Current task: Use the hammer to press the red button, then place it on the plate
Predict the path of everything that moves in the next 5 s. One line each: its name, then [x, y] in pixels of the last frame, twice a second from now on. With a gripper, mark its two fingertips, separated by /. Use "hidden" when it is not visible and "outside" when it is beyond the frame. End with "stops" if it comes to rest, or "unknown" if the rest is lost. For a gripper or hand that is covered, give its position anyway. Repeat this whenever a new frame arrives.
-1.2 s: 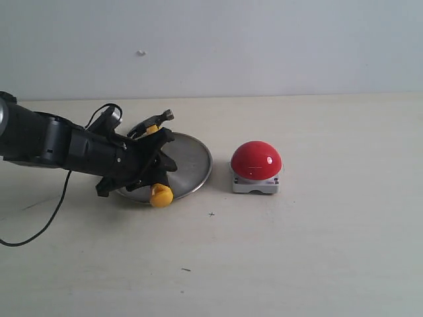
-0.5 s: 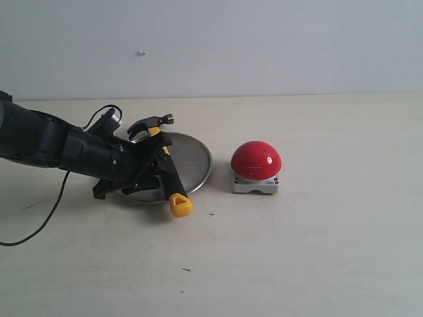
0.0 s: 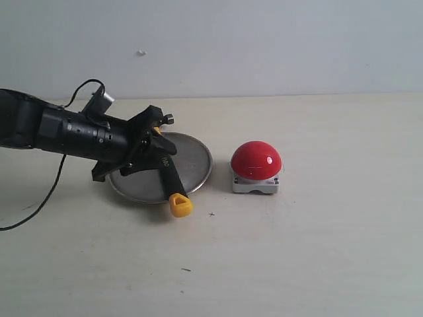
robot's left gripper: [162, 164]/[177, 150] [182, 142]/[182, 142] [178, 131]/[178, 130] [106, 149]/[106, 149] [9, 146]/[9, 146] outside outside outside outside outside outside

